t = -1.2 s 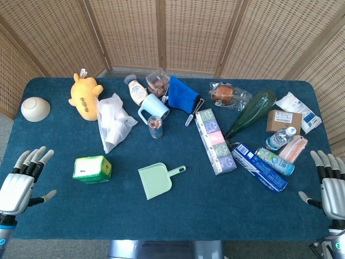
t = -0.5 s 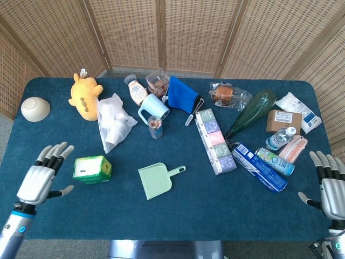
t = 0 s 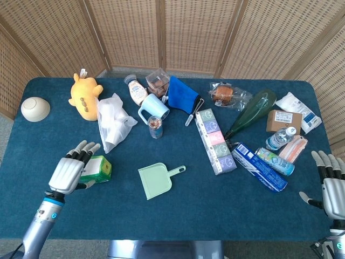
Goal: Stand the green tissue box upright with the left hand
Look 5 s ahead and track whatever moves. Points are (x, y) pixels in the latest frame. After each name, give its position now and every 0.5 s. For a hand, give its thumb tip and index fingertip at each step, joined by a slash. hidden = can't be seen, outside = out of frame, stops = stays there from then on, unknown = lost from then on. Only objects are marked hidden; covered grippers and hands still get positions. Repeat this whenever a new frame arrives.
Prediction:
green tissue box: (92, 169) (93, 170) (106, 168) (111, 169) (95, 169) (94, 170) (93, 170) (96, 170) (104, 170) (109, 172) (101, 175)
left robot hand: (94, 182)/(99, 145) (94, 182)/(104, 155) (106, 177)/(107, 151) (110, 179)/(112, 155) (92, 184)/(92, 151) (93, 184)/(95, 151) (104, 181)/(111, 151) (104, 179)/(107, 157) (110, 176)/(108, 158) (110, 176)/(108, 158) (100, 182)/(99, 161)

